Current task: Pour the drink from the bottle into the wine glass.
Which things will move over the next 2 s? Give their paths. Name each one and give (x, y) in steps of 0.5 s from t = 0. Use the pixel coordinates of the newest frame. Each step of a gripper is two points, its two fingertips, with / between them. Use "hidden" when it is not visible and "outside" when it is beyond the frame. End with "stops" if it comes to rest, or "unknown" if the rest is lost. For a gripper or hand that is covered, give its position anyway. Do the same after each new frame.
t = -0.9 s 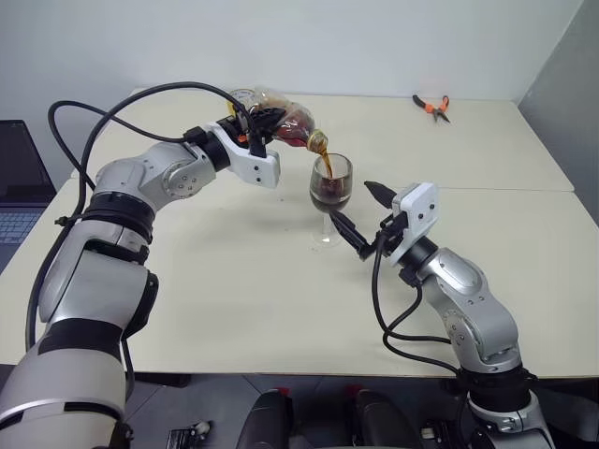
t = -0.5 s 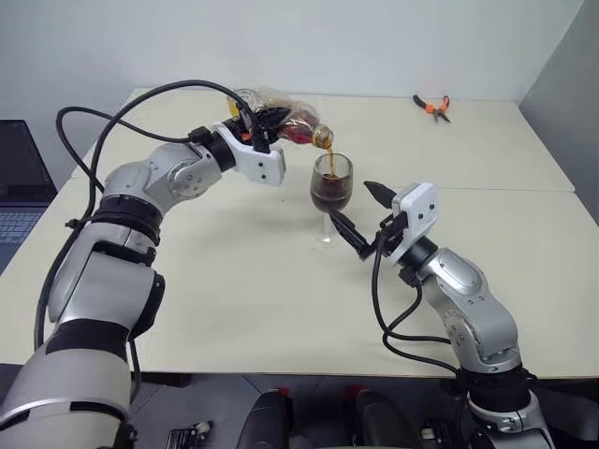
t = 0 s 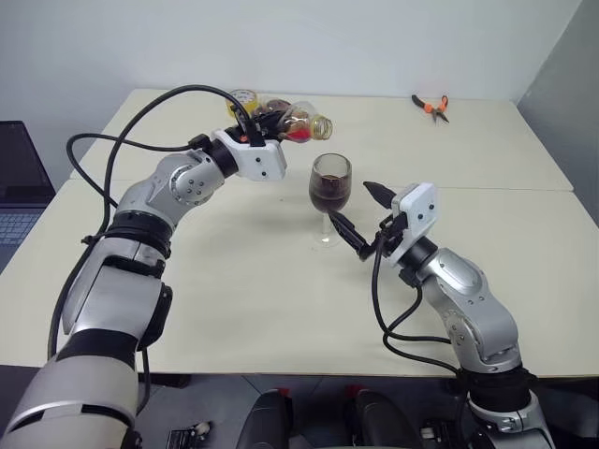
plastic bottle of dark drink: (287, 121) (246, 123) (204, 177) (197, 188) (197, 190)
left gripper: (285, 112)/(284, 134) (230, 126)/(258, 138) (191, 178)/(221, 184) (183, 190)/(213, 195) (173, 196)/(223, 196)
right gripper: (328, 210)/(363, 182) (317, 233)/(349, 191) (313, 254)/(340, 210) (306, 257)/(331, 213) (311, 262)/(336, 219)

